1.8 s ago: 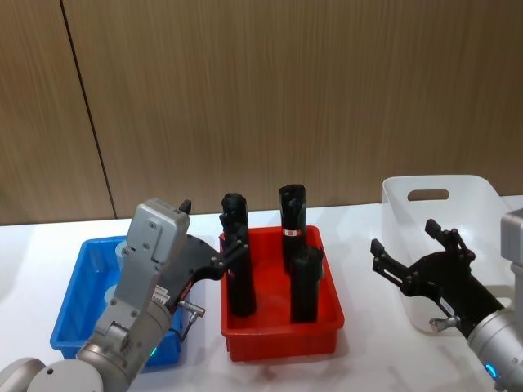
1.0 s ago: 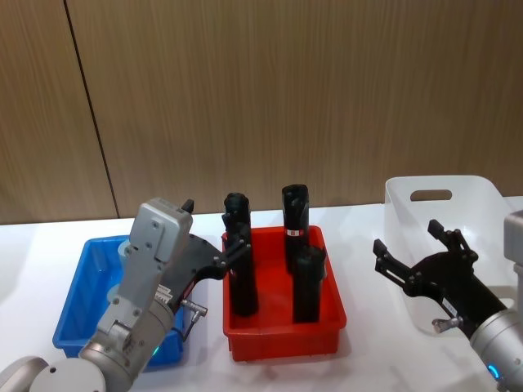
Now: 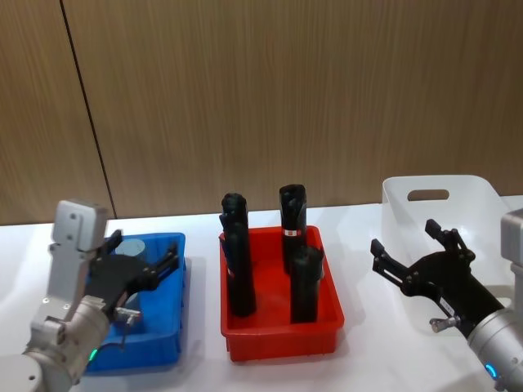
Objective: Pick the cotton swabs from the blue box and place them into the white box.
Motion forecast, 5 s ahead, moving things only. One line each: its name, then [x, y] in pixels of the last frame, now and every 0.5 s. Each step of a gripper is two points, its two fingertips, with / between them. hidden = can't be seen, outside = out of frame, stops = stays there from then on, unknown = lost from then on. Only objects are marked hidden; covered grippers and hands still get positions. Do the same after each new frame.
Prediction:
cotton swab jar with blue lid: [125, 308] [125, 308] [125, 308] [125, 308] [125, 308] [125, 308] [123, 300] [126, 279] [142, 256] [168, 249] [194, 254]
robot's left gripper: [123, 235]/[175, 247] [88, 270]/[140, 274] [84, 296]/[132, 297] [93, 299]/[139, 300] [99, 297]/[144, 299] [109, 294]/[146, 296] [112, 292]/[142, 294] [107, 262]/[139, 267] [125, 236]/[155, 246] [154, 226]/[181, 242] [184, 231]/[206, 253]

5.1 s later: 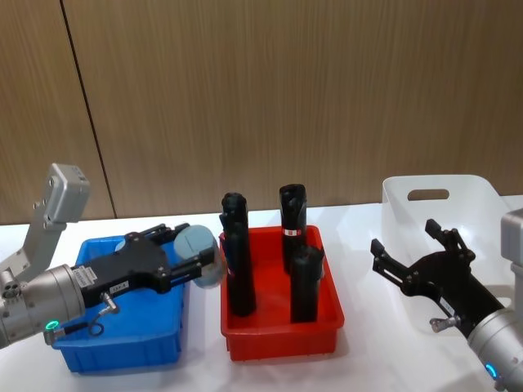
cotton swab jar with blue lid: [199, 256] [218, 271] [223, 276] stops
robot's left gripper: [189, 233]/[210, 255] [210, 244]/[225, 273] [212, 247]/[224, 278] stops
robot's right gripper: [375, 247]/[428, 228] [375, 247]/[428, 228] [375, 247]/[428, 227] [371, 248]/[423, 227] [355, 257]/[401, 226] [325, 276]/[363, 235] [291, 294]/[322, 247] [265, 302]/[293, 253] [246, 309]/[272, 259] [228, 310]/[254, 259] [212, 312]/[237, 260]

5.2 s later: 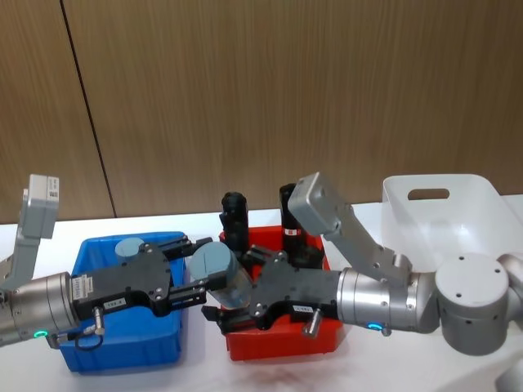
cotton swab jar with blue lid: [221, 276] [216, 277] [223, 270] [254, 250] [311, 219] [370, 187] [418, 184] [432, 219] [431, 260] stops
robot's left gripper: [211, 248]/[223, 279] [211, 247]/[223, 279] [208, 241]/[224, 287] [208, 241]/[224, 287] [208, 241]/[224, 287] [208, 241]/[224, 287] [208, 241]/[224, 287] [208, 241]/[224, 287] [208, 241]/[224, 287] [209, 240]/[228, 286] [217, 237]/[243, 279]
robot's right gripper: [206, 313]/[230, 260] [204, 299]/[220, 267] [208, 294]/[224, 261] [236, 273]/[254, 243] [296, 233]/[317, 208] [354, 202]/[378, 182] [403, 194]/[428, 180] [424, 206]/[452, 193] [423, 212]/[464, 194] [421, 214]/[462, 196] [407, 222]/[450, 203]

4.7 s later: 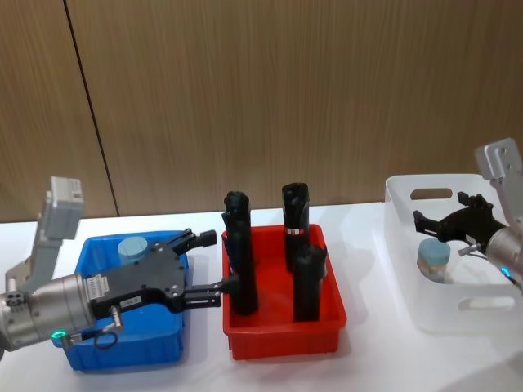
robot's left gripper: [213, 239]/[234, 283] [218, 236]/[247, 276] [219, 231]/[254, 268] [215, 225]/[256, 258] [207, 218]/[253, 248] [196, 210]/[247, 237] [190, 207]/[243, 232] stops
robot's right gripper: [416, 217]/[457, 199] [402, 225]/[445, 206] [390, 233]/[436, 214] [381, 241]/[430, 222] [376, 246]/[428, 227] [376, 246]/[428, 227] [376, 247]/[428, 227] [370, 252]/[422, 231] [347, 271]/[393, 246] [327, 282]/[367, 254] [308, 288]/[345, 260]

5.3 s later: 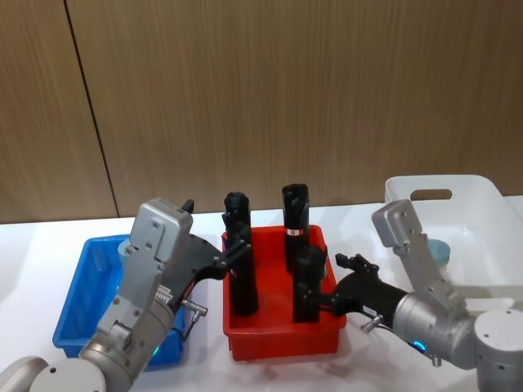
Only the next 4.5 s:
black garbage bag roll: [306, 287] [306, 287] [307, 285] [312, 272] [334, 228] [390, 173] [449, 154] [469, 165] [480, 229] [458, 239]
robot's right gripper: [298, 289]/[335, 261] [289, 284]/[325, 257] [289, 275]/[315, 256] [293, 260]/[312, 247] [315, 209]/[334, 198] [375, 154]/[396, 144] [435, 136]/[458, 127] [455, 144]/[482, 136] [449, 155]/[494, 141] [447, 157]/[495, 143]

